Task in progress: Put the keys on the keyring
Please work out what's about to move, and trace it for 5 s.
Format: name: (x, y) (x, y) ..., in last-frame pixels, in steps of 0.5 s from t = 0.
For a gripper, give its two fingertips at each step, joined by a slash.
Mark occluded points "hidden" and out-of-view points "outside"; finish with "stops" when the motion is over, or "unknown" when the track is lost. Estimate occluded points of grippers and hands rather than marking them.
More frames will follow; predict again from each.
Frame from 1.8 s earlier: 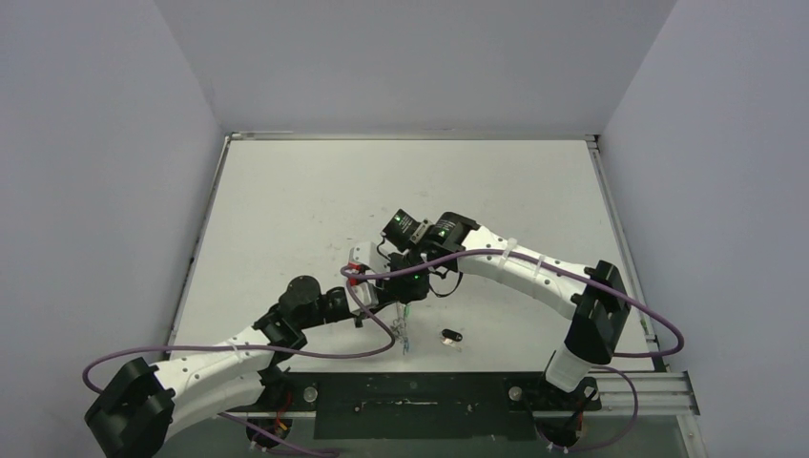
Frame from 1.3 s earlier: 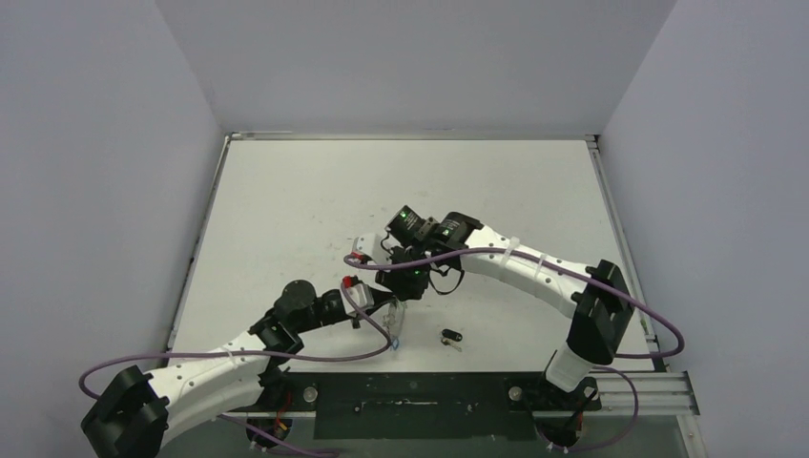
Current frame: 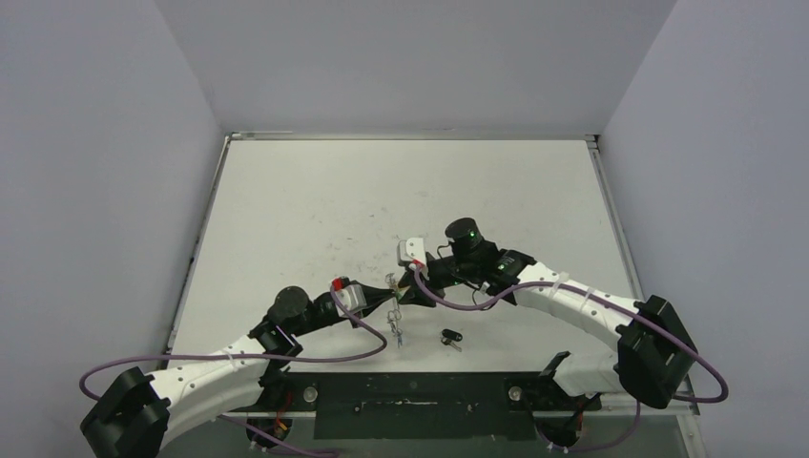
key with blue tag: (399, 339) (399, 342) (411, 335) (409, 341) (408, 345) (410, 345) (406, 340) (409, 332) (424, 323) stops
robot's right gripper: (399, 300)/(398, 286) (395, 295)/(395, 292) (406, 288)/(406, 285) (406, 295)/(405, 293) (402, 294)/(402, 292) (401, 294)/(401, 291) (400, 294)/(401, 288) (411, 292)/(412, 276) (407, 290)/(407, 276) (402, 286)/(401, 278) (401, 289)/(401, 287)

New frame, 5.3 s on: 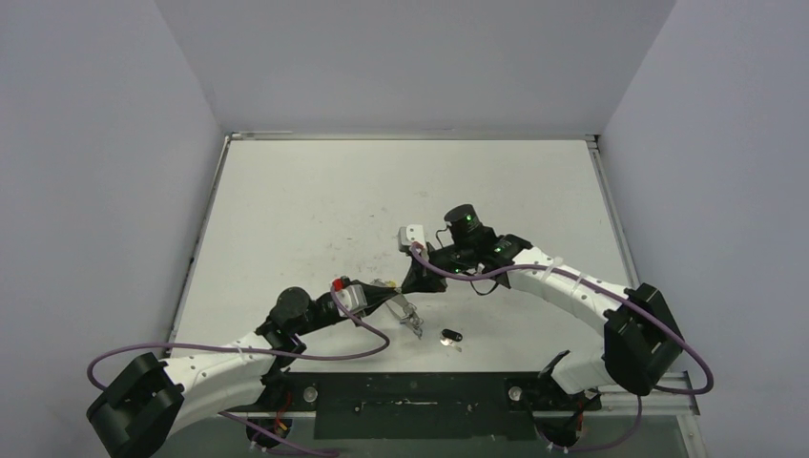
key with blue tag: (417, 330) (416, 328) (415, 325) (415, 323) (415, 322) (415, 325) (413, 328) (409, 329) (392, 328) stops
robot's left gripper: (397, 288)/(398, 291) (396, 290)/(397, 292) (396, 289)/(397, 292) (393, 286)/(395, 289) (393, 287)/(394, 290) (393, 287)/(394, 290) (393, 289)/(394, 292) (382, 276)/(390, 294) (382, 279)/(389, 294) (389, 286)/(393, 298) (394, 291)/(395, 294)

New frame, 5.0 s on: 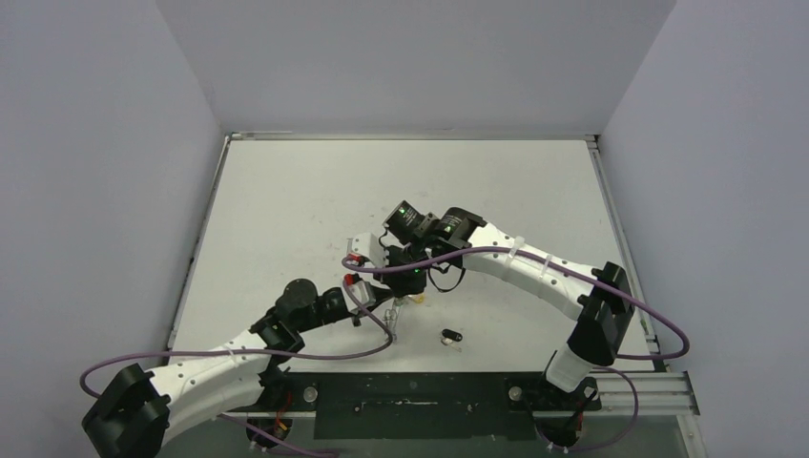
large metal keyring: (393, 311) (392, 305) (412, 311) (433, 316) (437, 318) (437, 318) (437, 318) (427, 312) (405, 301) (392, 297) (392, 297)
key with blue tag: (392, 334) (388, 326) (434, 330) (480, 333) (490, 334) (490, 334) (490, 334) (469, 337) (437, 328) (424, 320) (423, 320)
blue-headed key: hidden hidden hidden (485, 316) (485, 316) (485, 316) (485, 316) (468, 317) (426, 324) (408, 329) (408, 329)
robot's left gripper: (394, 291)/(395, 293) (393, 289)/(394, 291) (393, 283)/(394, 285) (387, 274)/(394, 288) (358, 264)/(387, 282) (340, 294)/(372, 294) (372, 301)/(395, 302) (396, 296)/(407, 296) (376, 277)/(383, 276) (351, 267)/(368, 265) (353, 273)/(370, 275)
robot's right gripper: (396, 296)/(396, 293) (393, 295)/(395, 277) (401, 283)/(403, 273) (408, 283)/(415, 269) (451, 271)/(475, 263) (466, 282)/(491, 282) (465, 299)/(479, 300) (453, 310)/(456, 310) (428, 292)/(430, 292) (404, 306)/(417, 305) (424, 282)/(442, 280)

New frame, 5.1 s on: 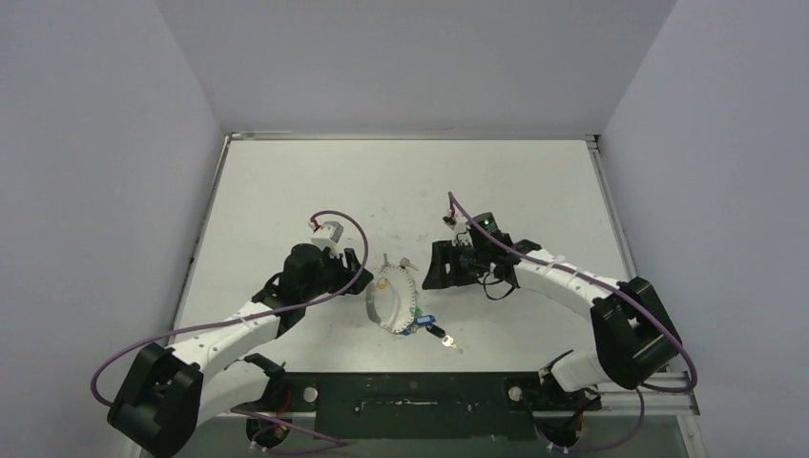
large metal keyring: (392, 297) (373, 298) (369, 295) (369, 295) (369, 295) (368, 295) (368, 295) (368, 295) (381, 290) stops
key with blue tag: (423, 320) (398, 326) (373, 332) (373, 332) (373, 332) (373, 332) (373, 332) (373, 332) (391, 335) stops
blue-headed key: (408, 329) (384, 333) (359, 334) (359, 334) (359, 334) (359, 334) (359, 334) (359, 334) (371, 328) stops
robot's right gripper: (423, 287)/(441, 284) (375, 320)/(390, 316) (394, 297)/(410, 289) (409, 312)/(421, 290) (403, 316)/(412, 291) (391, 305)/(396, 290) (391, 298)/(392, 294) (392, 298)/(392, 295) (403, 285)/(405, 278) (409, 285)/(414, 274) (415, 289)/(423, 271)

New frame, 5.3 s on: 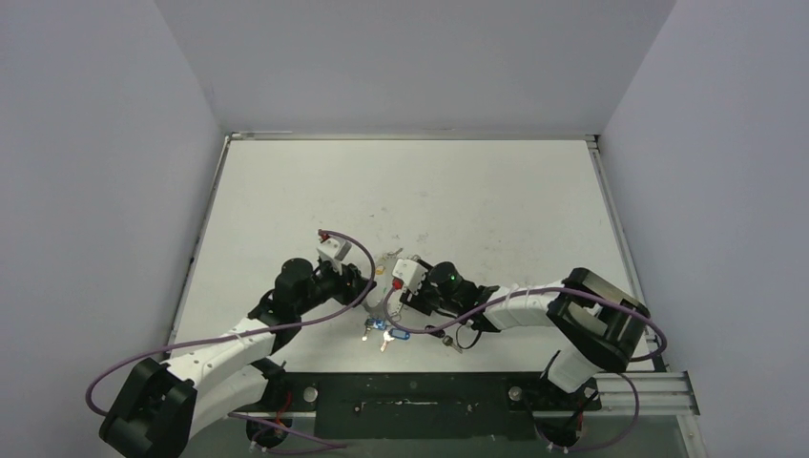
robot's right gripper: (412, 294)/(420, 277) (408, 289)/(415, 274) (412, 285)/(420, 269) (407, 300)/(411, 286) (408, 296)/(411, 286) (418, 288)/(422, 278) (403, 287)/(407, 277) (397, 298)/(401, 287) (411, 291)/(416, 279) (396, 292)/(399, 281) (395, 286)/(396, 281)

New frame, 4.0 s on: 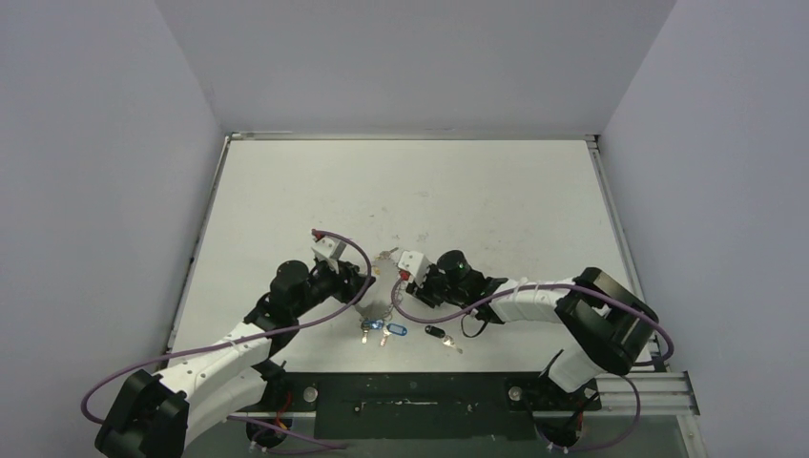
robot's left gripper: (360, 267)/(374, 277) (359, 269)/(373, 278) (358, 269)/(373, 278) (358, 268)/(373, 277) (357, 270)/(372, 279) (351, 269)/(365, 276) (348, 276)/(361, 279) (364, 268)/(376, 268) (379, 269)/(385, 268) stops
robot's right gripper: (411, 291)/(416, 280) (396, 292)/(399, 281) (395, 286)/(396, 281) (391, 286)/(393, 279) (385, 285)/(386, 279) (387, 284)/(388, 281) (393, 272)/(402, 258) (404, 246)/(426, 231) (409, 267)/(419, 269) (389, 271)/(394, 272) (387, 270)/(398, 268)

